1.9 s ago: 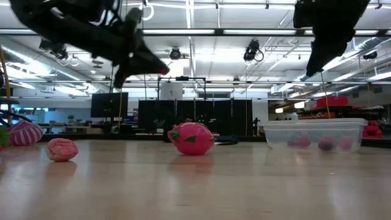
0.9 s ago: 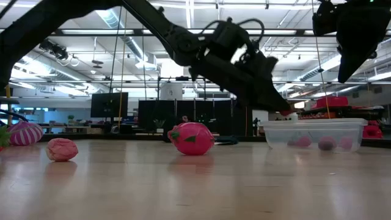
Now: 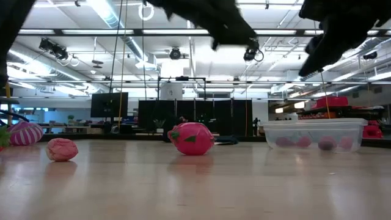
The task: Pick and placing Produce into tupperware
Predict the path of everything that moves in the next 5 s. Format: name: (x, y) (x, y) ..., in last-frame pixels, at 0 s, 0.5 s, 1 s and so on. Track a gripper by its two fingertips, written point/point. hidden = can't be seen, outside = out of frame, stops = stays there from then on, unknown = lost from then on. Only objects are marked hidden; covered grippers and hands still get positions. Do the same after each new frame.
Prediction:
small red fruit: (283, 142) (283, 142) (283, 142) (283, 142) (283, 142) (283, 142) (283, 142) (280, 141) (276, 141) stops
pink dragon fruit: (192, 139) (192, 139) (192, 139) (191, 139) (196, 137) (231, 97) (290, 104) (300, 118) (296, 128) (293, 136) (293, 136)
robot's left gripper: (251, 43)/(255, 37) outside outside outside (195, 1)/outside (194, 2)/outside (192, 6)/(194, 1) (191, 8)/(193, 3) (189, 10)/(192, 4) (142, 37)/(142, 29) (57, 89)/(51, 81)
robot's right gripper: (306, 70)/(300, 76) (250, 79)/(240, 84) (190, 115)/(176, 112) (197, 164)/(184, 158) (192, 152)/(187, 152) (225, 110)/(224, 109) (295, 108)/(296, 105) (305, 132)/(303, 128) (280, 109)/(280, 109) (249, 83)/(253, 86) (248, 82)/(251, 85)

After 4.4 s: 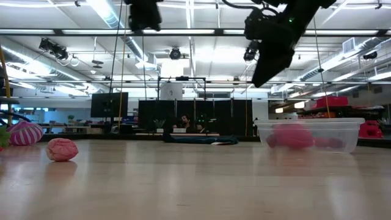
red radish with green leaves: (1, 139) (1, 139) (1, 139) (6, 139) (11, 138) (108, 86) (222, 52) (268, 98) (282, 129) stops
robot's left gripper: (158, 30)/(159, 23) (64, 74)/(58, 64) (45, 123)/(43, 119) (31, 131)/(28, 128) (26, 144)/(23, 144) (157, 68)/(157, 67) (242, 31)/(243, 31) (278, 82)/(278, 82) (283, 105)/(285, 104) (252, 29)/(253, 27) outside
robot's right gripper: (253, 85)/(256, 88) (248, 82)/(251, 85) (248, 82)/(251, 85) (248, 82)/(251, 85) (248, 82)/(251, 86) (285, 98)/(285, 98) (337, 98)/(336, 93) (352, 87)/(354, 82) (350, 83)/(353, 79) (309, 63)/(301, 70) (221, 49)/(215, 62)

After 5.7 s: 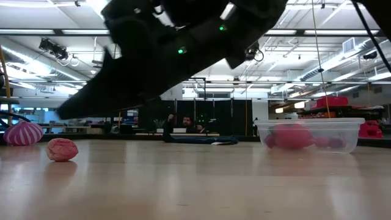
wrinkled pale pink fruit: (62, 150) (74, 146) (86, 143) (192, 121) (298, 105) (309, 129) (313, 142) stops
robot's left gripper: outside outside outside outside outside outside outside (76, 38)/(76, 36) outside outside outside
robot's right gripper: (59, 112)/(74, 114) (45, 159)/(64, 157) (65, 155)/(72, 155) (204, 95)/(204, 95) (302, 110)/(302, 110) (317, 131)/(316, 131) (284, 105)/(283, 108) (261, 85)/(260, 90) stops

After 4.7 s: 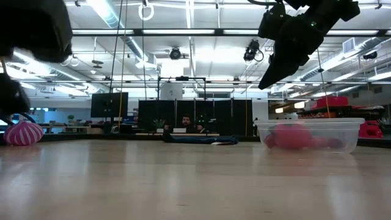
small purple fruit: hidden hidden hidden hidden (253, 48) (281, 94) (289, 117) (296, 130) stops
robot's left gripper: outside outside outside (204, 72)/(204, 72) (251, 56)/(251, 56) (283, 108)/(283, 108) (279, 120)/(282, 120) (257, 50)/(260, 47) outside outside outside
robot's right gripper: (260, 86)/(259, 90) (261, 86)/(259, 90) (260, 86)/(259, 90) (318, 106)/(314, 110) (341, 97)/(333, 102) (333, 90)/(325, 95) (332, 90)/(325, 95) (304, 84)/(301, 86) (205, 69)/(205, 77) (81, 64)/(93, 71) (26, 79)/(47, 85)

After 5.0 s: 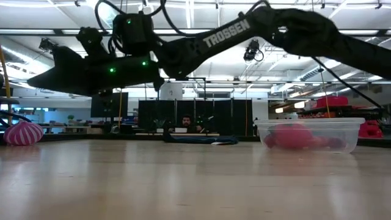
purple striped onion: (24, 133) (24, 133) (24, 133) (24, 133) (24, 133) (24, 133) (24, 133) (29, 133) (37, 134) (62, 135) (86, 135)
robot's left gripper: outside outside (68, 26)/(68, 25) (22, 82)/(22, 82) (29, 93)/(29, 93) (22, 106)/(22, 106) (19, 112)/(19, 112) (17, 116)/(17, 116) (26, 126)/(26, 126) (43, 143)/(43, 143) (89, 126)/(90, 126)
robot's right gripper: (26, 79)/(47, 85) (49, 98)/(65, 108) (145, 93)/(146, 105) (158, 78)/(152, 96) (155, 80)/(150, 96) (146, 77)/(141, 93) (143, 77)/(136, 91) (142, 76)/(134, 90) (142, 76)/(134, 90) (153, 77)/(143, 93) (229, 78)/(203, 98)

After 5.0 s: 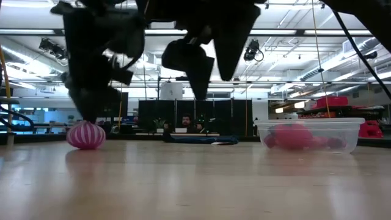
purple striped onion: (86, 135) (86, 135) (86, 135) (86, 135) (86, 135) (73, 135) (55, 135) stops
robot's left gripper: (89, 126)/(90, 126) (100, 90)/(102, 93) (85, 58)/(88, 60) outside outside outside outside outside outside outside outside
robot's right gripper: (229, 78)/(203, 98) (227, 121)/(205, 126) (264, 158)/(243, 152) (142, 31)/(142, 50) (86, 94)/(96, 98) (71, 114)/(86, 117) (59, 129)/(77, 130) (43, 103)/(63, 109) (37, 86)/(58, 94) (31, 36)/(50, 55) (28, 10)/(47, 33)

